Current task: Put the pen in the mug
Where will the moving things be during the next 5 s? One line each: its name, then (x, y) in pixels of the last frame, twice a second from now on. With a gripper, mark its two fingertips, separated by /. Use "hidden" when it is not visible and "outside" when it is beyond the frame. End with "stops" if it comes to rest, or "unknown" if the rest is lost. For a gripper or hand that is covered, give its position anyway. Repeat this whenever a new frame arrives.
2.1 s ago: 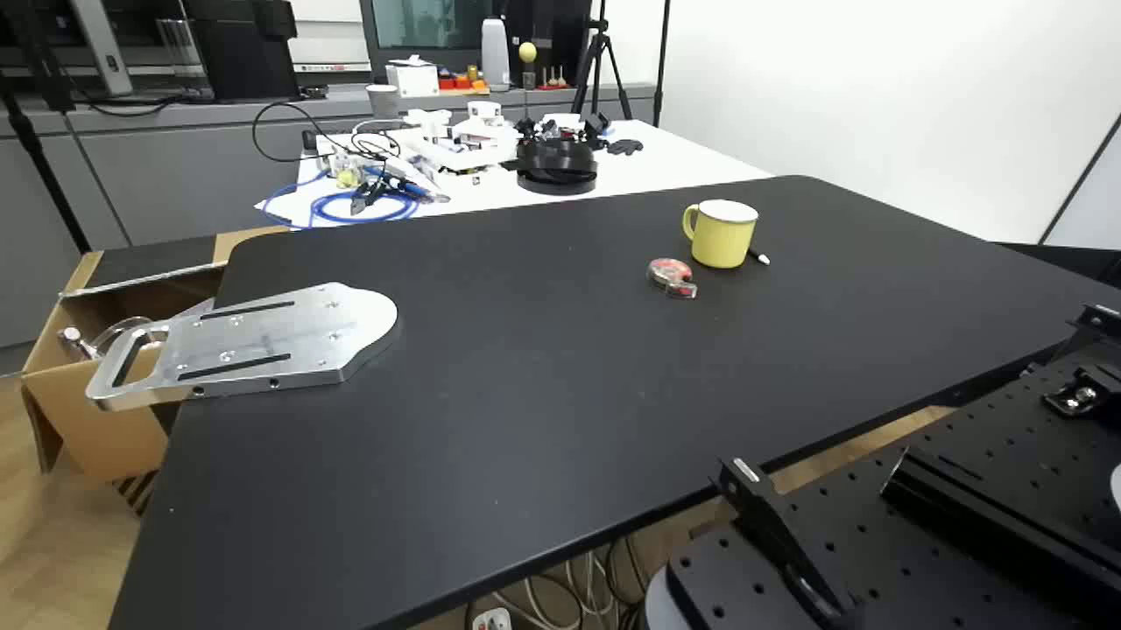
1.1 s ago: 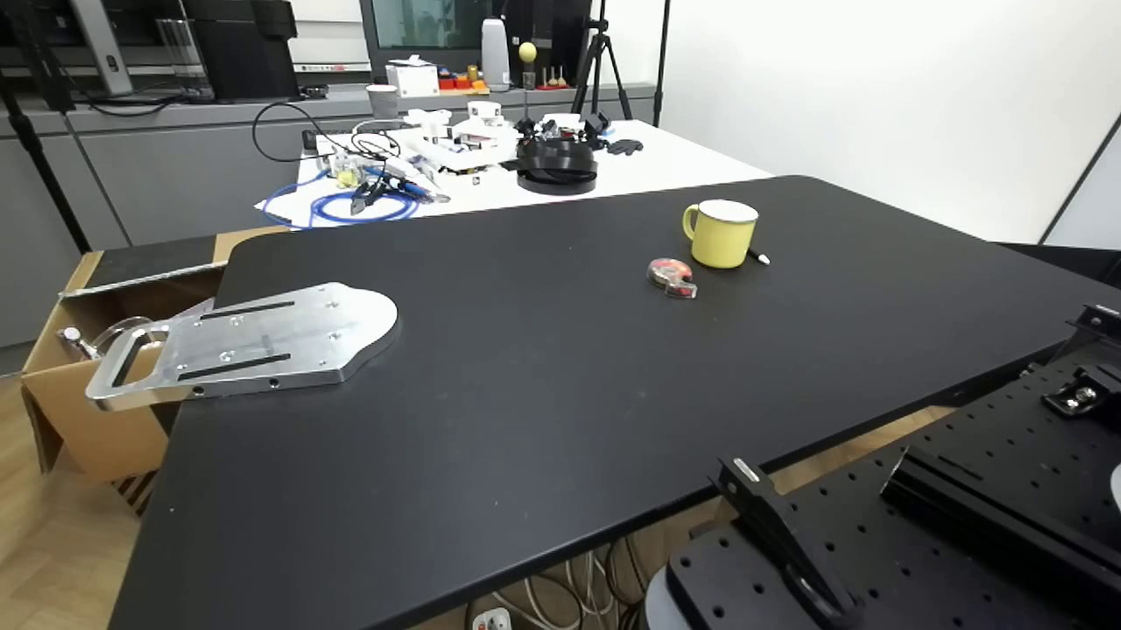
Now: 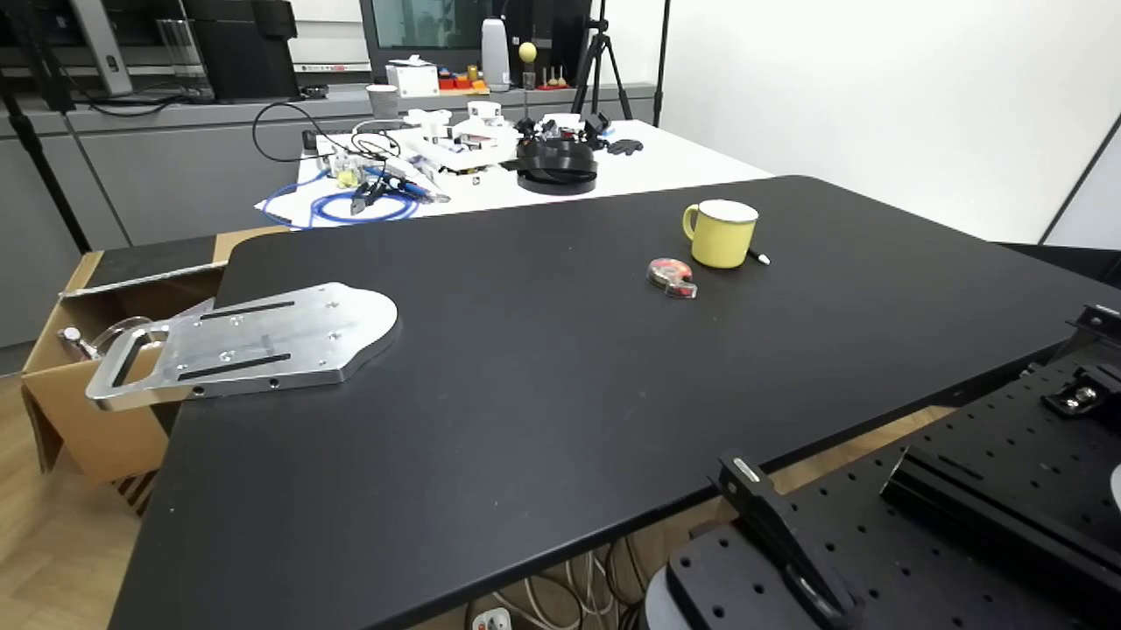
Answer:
gripper: outside outside (810, 39)/(769, 46) (803, 106)/(763, 112) (809, 135)/(769, 141) (807, 135)/(767, 141) (806, 135)/(767, 141) (813, 156)/(773, 163) (815, 186)/(776, 193) (810, 204)/(772, 212) (801, 214)/(763, 222)

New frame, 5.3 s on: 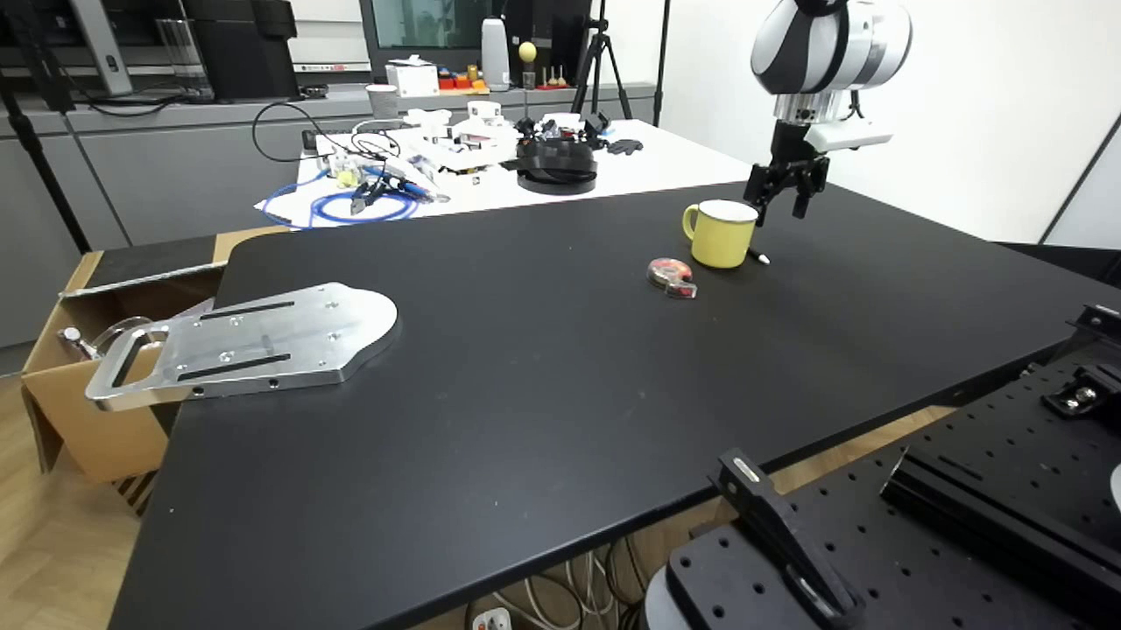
black and white pen: (750, 252) (750, 252) (750, 252) (750, 252) (750, 252) (750, 252) (757, 249) (764, 245) (773, 221) (782, 196) (787, 174)
gripper: (796, 217)/(758, 225) (792, 217)/(754, 226) (795, 221)/(757, 229) (792, 224)/(753, 232) (784, 225)/(747, 234) (779, 233)/(742, 242) (768, 244)/(748, 249) (763, 246)/(758, 247) (767, 234)/(762, 235) (783, 201)/(776, 201) (796, 174)/(789, 173)

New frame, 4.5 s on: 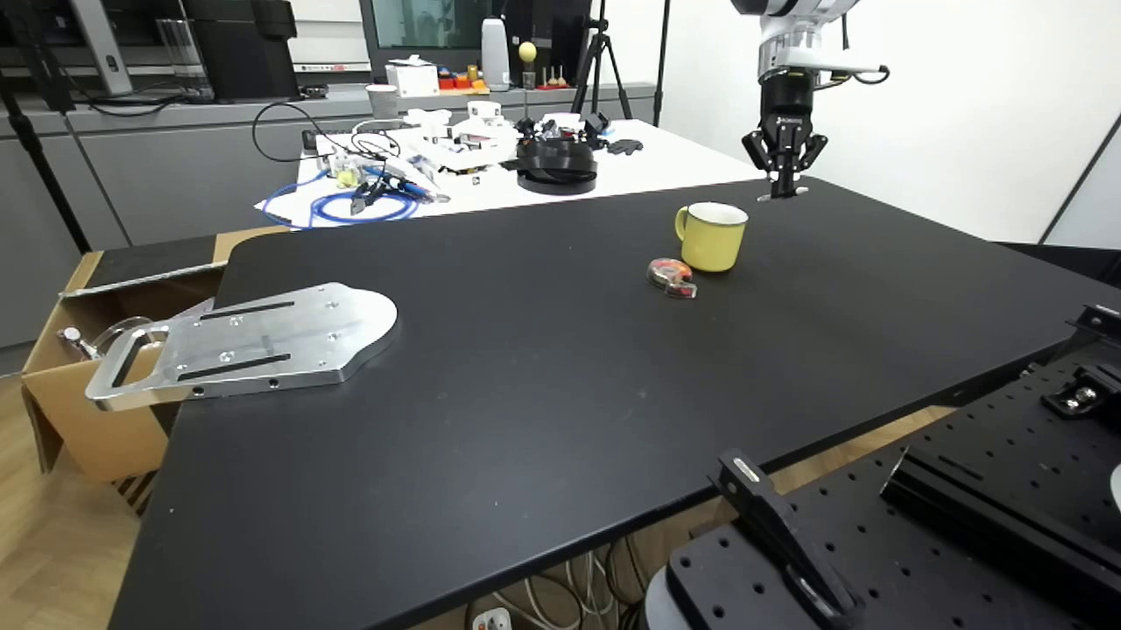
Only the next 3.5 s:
black and white pen: (783, 194) (787, 172) (757, 168) (740, 189) (723, 229) stops
gripper: (785, 199)/(778, 199) (795, 173)/(788, 172) (762, 171)/(754, 170) (745, 189)/(738, 188) (742, 212)/(719, 210) (740, 190)/(692, 183) (710, 147)/(665, 137) (706, 135)/(663, 124)

